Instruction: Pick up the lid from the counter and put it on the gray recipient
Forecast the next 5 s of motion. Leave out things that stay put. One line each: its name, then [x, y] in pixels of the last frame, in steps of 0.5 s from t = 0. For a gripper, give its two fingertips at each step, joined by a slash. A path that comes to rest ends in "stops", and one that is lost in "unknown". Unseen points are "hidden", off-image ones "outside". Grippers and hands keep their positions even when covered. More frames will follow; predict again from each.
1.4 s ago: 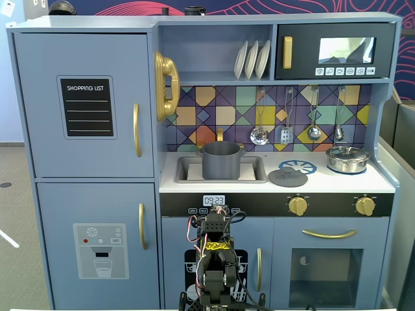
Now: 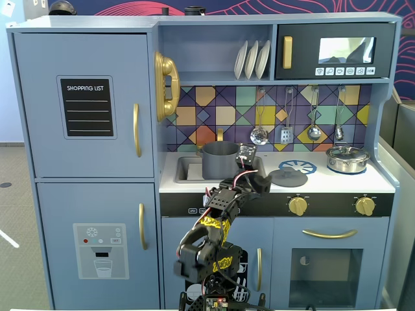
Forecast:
gray pot lid: [288, 178] [288, 178] [288, 178] [289, 178] [289, 175] [274, 158] [244, 139] [223, 141] [222, 144] [221, 147] [221, 147]
black robot gripper: [258, 179]/[270, 178] [271, 179]/[284, 179] [279, 176]/[293, 178] [285, 173]/[297, 175] [286, 169]/[294, 170] [271, 152]/[279, 153] [241, 133]/[249, 135] [218, 135]/[227, 136] [217, 138]/[229, 139] [216, 141]/[230, 143] [216, 154]/[228, 155]

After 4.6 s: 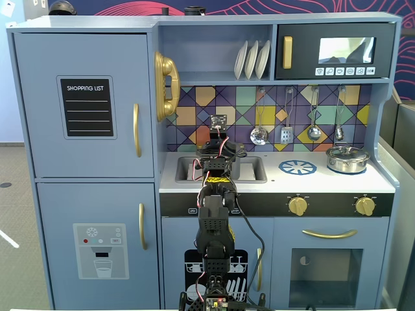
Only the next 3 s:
black robot gripper: [216, 142]/[230, 143] [215, 157]/[227, 158] [215, 173]/[225, 173] [215, 188]/[222, 188] [215, 219]/[219, 219] [215, 229]/[219, 229] [215, 229]/[219, 229]

